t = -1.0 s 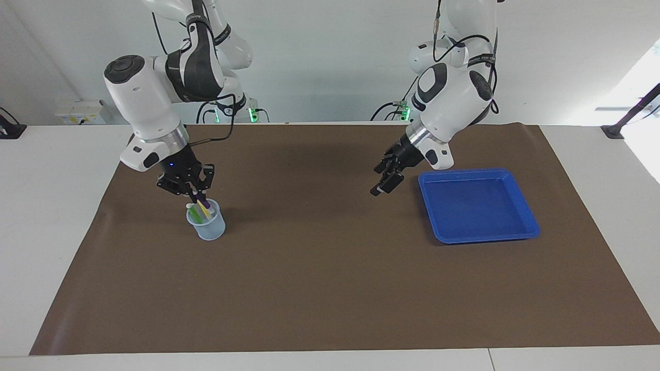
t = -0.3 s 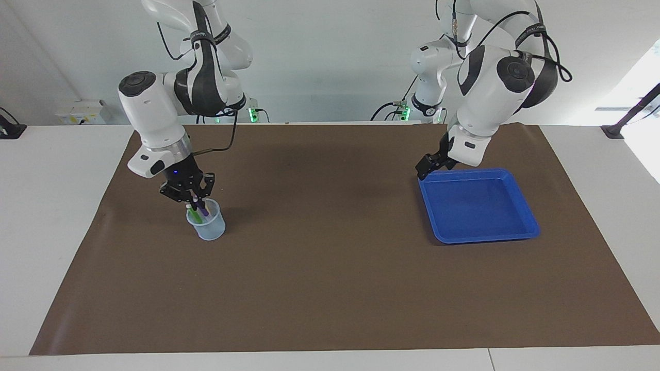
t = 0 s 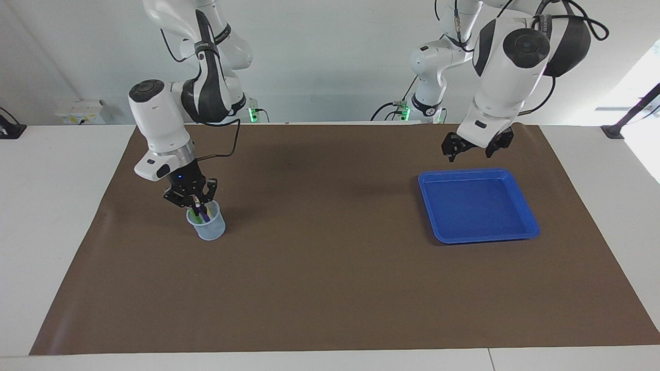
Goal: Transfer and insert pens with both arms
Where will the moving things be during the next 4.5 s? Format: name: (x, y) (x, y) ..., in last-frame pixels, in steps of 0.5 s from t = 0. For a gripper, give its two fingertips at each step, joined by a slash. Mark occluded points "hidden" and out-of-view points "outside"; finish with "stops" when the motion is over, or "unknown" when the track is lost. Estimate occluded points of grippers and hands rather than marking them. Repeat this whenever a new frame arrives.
robot's left gripper: (463, 152)/(499, 149) (472, 133)/(510, 133) (481, 139)/(519, 137) (487, 138)/(525, 135) (479, 137)/(515, 136) stops
robot's right gripper: (199, 215)/(206, 213) (201, 218)/(207, 217) (192, 219)/(214, 214) (180, 216)/(214, 210) (173, 201)/(207, 197) (154, 171)/(192, 169) (154, 154)/(192, 152) (155, 152)/(193, 151) (159, 151)/(198, 149) (149, 148)/(187, 147)

